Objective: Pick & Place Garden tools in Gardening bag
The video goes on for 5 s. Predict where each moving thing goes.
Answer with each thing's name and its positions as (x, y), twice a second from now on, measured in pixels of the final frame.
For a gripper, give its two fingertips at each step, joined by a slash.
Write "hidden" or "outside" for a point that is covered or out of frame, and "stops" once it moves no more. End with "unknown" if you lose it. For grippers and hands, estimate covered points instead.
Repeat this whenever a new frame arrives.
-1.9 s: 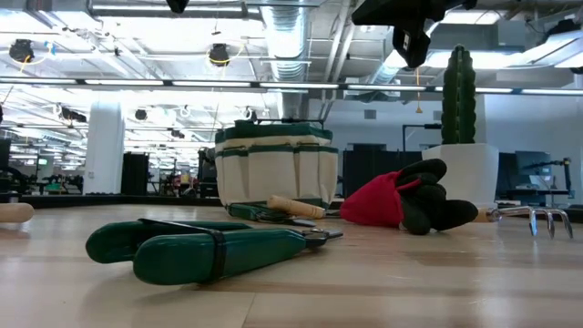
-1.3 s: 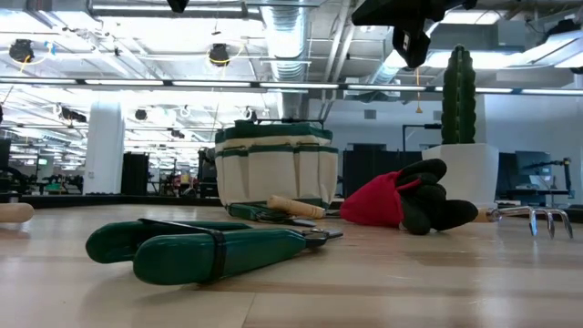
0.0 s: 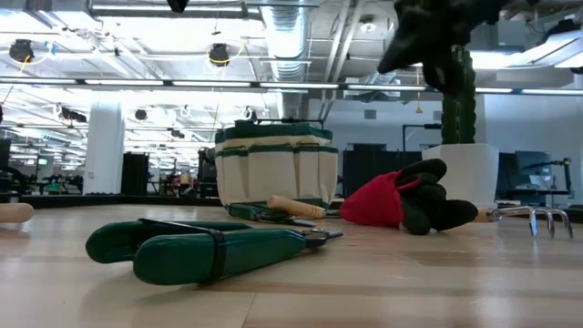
robot's right gripper: (378, 72)/(378, 72) (420, 116)/(420, 116) (413, 110)/(413, 110) (410, 107)/(410, 107) (410, 107)/(410, 107) (410, 107)/(410, 107) (420, 92)/(420, 92) (404, 137)/(404, 137) (384, 161)/(388, 164) (366, 139)/(385, 154) (378, 152)/(399, 161)

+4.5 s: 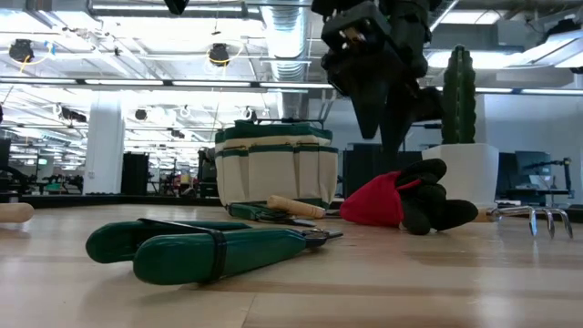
red and black gardening gloves: (408, 199) (408, 199) (408, 199) (387, 168) (353, 117) (319, 67) (296, 67) (282, 102) (280, 138) (276, 136) (272, 130)
robot's left gripper: outside outside outside outside (215, 1)/(215, 1) outside outside outside stops
robot's right gripper: (366, 139)/(385, 154) (378, 152)/(399, 161) (366, 156)/(388, 165) (393, 231)/(408, 225) (391, 177)/(394, 178) (315, 67)/(317, 69) (276, 81)/(279, 82) (267, 108)/(269, 107) (275, 139)/(276, 139) (271, 134)/(271, 133) (260, 124)/(261, 124)

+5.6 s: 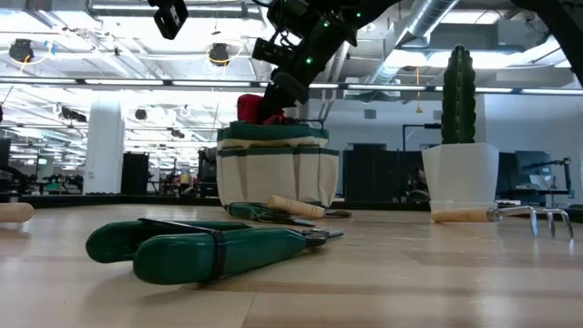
red and black gardening gloves: (267, 123) (274, 109) (285, 109) (290, 112) (290, 113) (288, 117) (289, 118) (288, 118) (287, 118) hidden hidden
robot's right gripper: (257, 122)/(257, 121) (260, 108)/(261, 106) (272, 102)/(273, 101) (276, 112)/(277, 111) (277, 115)/(277, 114) (275, 118)/(275, 117) (278, 120)/(278, 119) (278, 120)/(278, 119) (274, 118)/(275, 115) (268, 114)/(269, 110) (289, 109)/(288, 105)

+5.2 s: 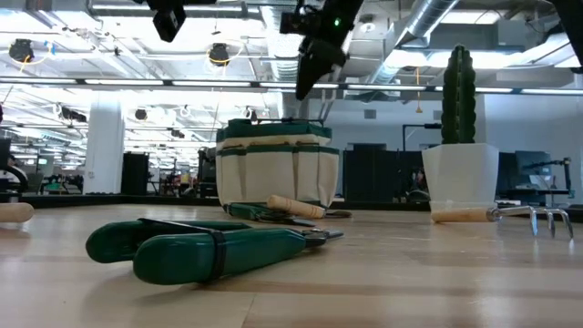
robot's left gripper: outside (219, 5)/(219, 5) (223, 19)/(223, 19) (223, 26)/(223, 25) (223, 26)/(223, 25) (222, 27)/(222, 27) (217, 30)/(217, 30) (216, 29)/(216, 29) (216, 29)/(216, 29) (159, 49)/(159, 49) (83, 102)/(83, 102)
robot's right gripper: (298, 99)/(298, 97) (276, 89)/(276, 89) (271, 124)/(271, 124) (263, 129)/(263, 129) (264, 135)/(264, 135) (262, 62)/(262, 62) outside outside outside (395, 55)/(395, 55) (390, 59)/(390, 59)

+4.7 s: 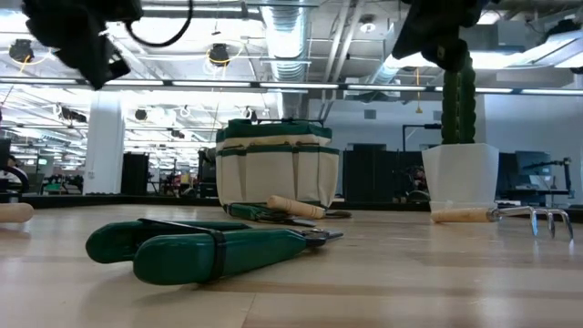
wooden-handled trowel: (9, 213) (9, 213) (9, 213) (9, 213) (8, 212) (7, 208) (4, 208) (5, 213) (7, 213) (9, 214) (15, 185)
robot's left gripper: (102, 88)/(102, 87) (67, 133)/(67, 133) (9, 148)/(9, 147) outside outside outside outside outside outside outside (4, 194)/outside

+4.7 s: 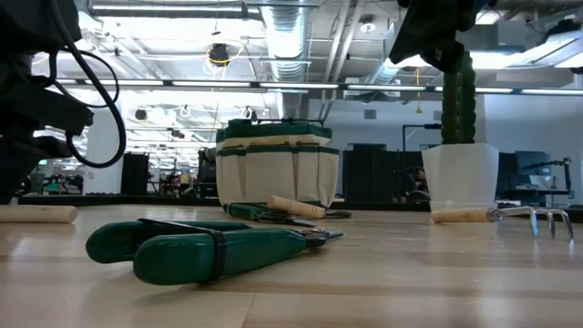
wooden-handled trowel: (9, 214) (35, 169) (96, 121) (144, 81) (190, 42) (228, 42) (231, 30) (232, 19) (239, 13) (247, 7) (251, 3)
robot's left gripper: outside (26, 181)/(17, 178) (100, 131)/(95, 127) (182, 72)/(182, 66) (203, 53)/(204, 45) (240, 51)/(242, 44) (238, 41)/(240, 33) (237, 32)/(239, 24) (241, 10)/(244, 1) (242, 8)/outside (250, 11)/outside
robot's right gripper: (390, 60)/(390, 60) (389, 61)/(389, 61) (384, 66)/(384, 66) (382, 67)/(382, 67) outside outside (281, 8)/(281, 8) (272, 21)/(274, 14) (266, 28)/(270, 18) (269, 28)/(270, 25) (271, 26)/(271, 22)

